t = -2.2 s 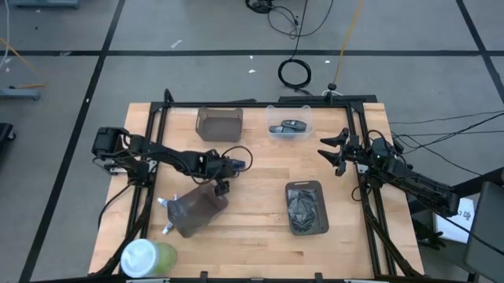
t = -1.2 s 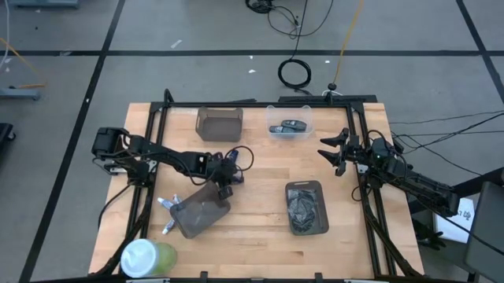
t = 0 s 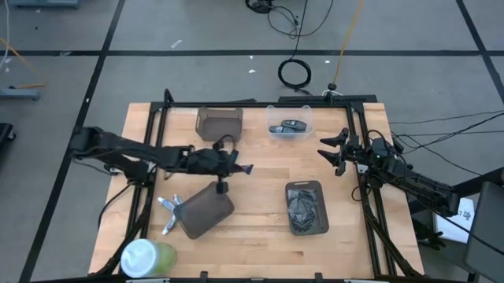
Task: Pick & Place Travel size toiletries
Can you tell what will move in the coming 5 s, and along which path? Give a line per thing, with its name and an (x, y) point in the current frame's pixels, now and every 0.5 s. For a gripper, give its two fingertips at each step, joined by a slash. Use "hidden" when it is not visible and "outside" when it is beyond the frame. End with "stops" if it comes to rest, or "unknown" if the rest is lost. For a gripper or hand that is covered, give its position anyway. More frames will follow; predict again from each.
gray plastic container: (204, 211) (205, 211) (209, 210) (214, 209) (219, 207) stops
dark purple-blue toiletry tube: (242, 169) (209, 199) (223, 208) (228, 182) (233, 156) (229, 132) (211, 111) (217, 118) (219, 124) (216, 129) hidden
robot's left gripper: (240, 168)/(240, 168) (208, 200)/(208, 200) (226, 207)/(226, 207) (243, 172)/(243, 172) (242, 158)/(242, 158) (229, 124)/(229, 124) (212, 110)/(212, 110) (219, 120)/(219, 120) (221, 124)/(222, 124) (221, 124)/(224, 127) (226, 133)/(229, 141)

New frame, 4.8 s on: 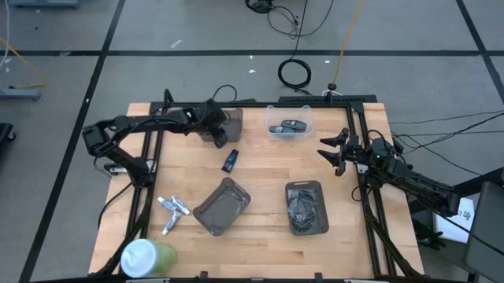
gray plastic container: (222, 207) (222, 207) (223, 206) (223, 205) (224, 204) (226, 209) (228, 215) stops
robot's left gripper: (222, 125)/(226, 132) (232, 152)/(233, 159) (229, 174)/(229, 181) (227, 172)/(228, 178) (226, 175)/(226, 176) (218, 180)/(218, 180) (213, 194)/(213, 194) (214, 194)/(217, 195) (214, 187)/(220, 192) (229, 155)/(234, 160) (237, 155)/(240, 159)

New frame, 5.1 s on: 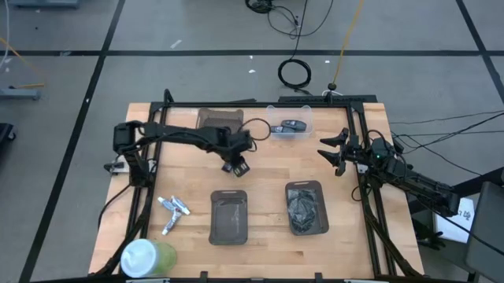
dark blue toiletry tube: (230, 160) (230, 160) (230, 160) (231, 161) (232, 163) (234, 163) (235, 160) hidden hidden (220, 125) (224, 126)
robot's left gripper: (238, 157)/(241, 162) (231, 153)/(238, 159) (227, 152)/(238, 161) (230, 159)/(239, 167) (234, 163)/(239, 169) (240, 164)/(243, 167) (243, 155)/(245, 158) (227, 121)/(230, 124) (219, 108)/(221, 110) (217, 112)/(220, 114) (220, 118)/(222, 121)

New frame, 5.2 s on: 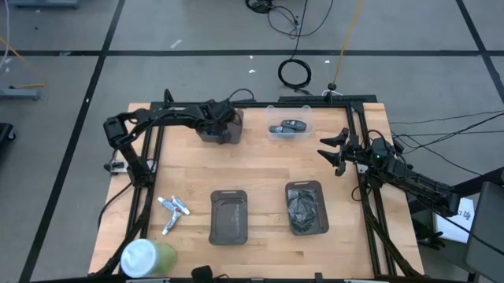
robot's left gripper: (222, 120)/(223, 123) (226, 125)/(226, 128) (225, 121)/(227, 129) (215, 117)/(220, 129) (179, 164)/(190, 171) (163, 208)/(178, 209) (166, 217)/(180, 220) (163, 219)/(177, 222) (170, 222)/(183, 225) (175, 222)/(181, 224) (180, 221)/(182, 222)

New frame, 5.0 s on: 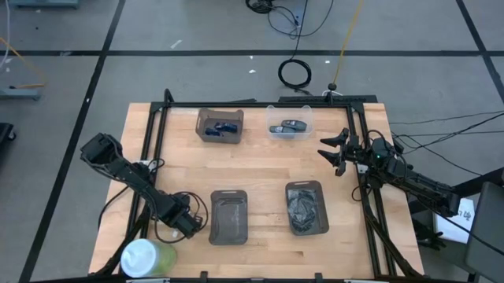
small white toothpaste tube: (180, 224) (180, 224) (180, 224) (180, 224) (180, 224) (181, 224) (183, 219) (186, 207) (184, 204) (198, 199) (211, 199)
robot's left gripper: (180, 221)/(182, 222) (181, 220)/(183, 221) (181, 220)/(183, 221) (181, 220)/(183, 221) (181, 220)/(182, 221) (181, 220)/(182, 221) (179, 220)/(180, 220) (187, 213)/(187, 214) (191, 204)/(192, 205) (208, 198)/(208, 199) (223, 196)/(224, 196)

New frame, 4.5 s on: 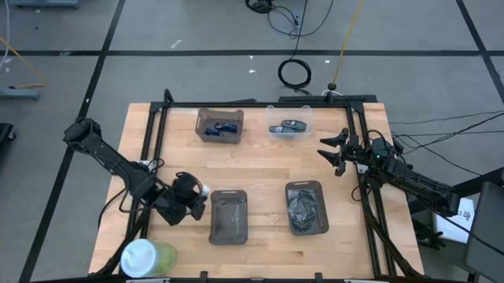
small white toothpaste tube: (198, 199) (211, 199) (223, 199) (226, 201) (229, 203) stops
robot's left gripper: (208, 198)/(208, 199) (223, 196)/(224, 196) (231, 205)/(232, 206) (230, 205)/(230, 206) (232, 206)/(232, 207) (230, 202)/(234, 210) (212, 205)/(217, 212) (203, 204)/(207, 209) (171, 210)/(177, 211) (154, 207)/(167, 207) (161, 202)/(174, 201)

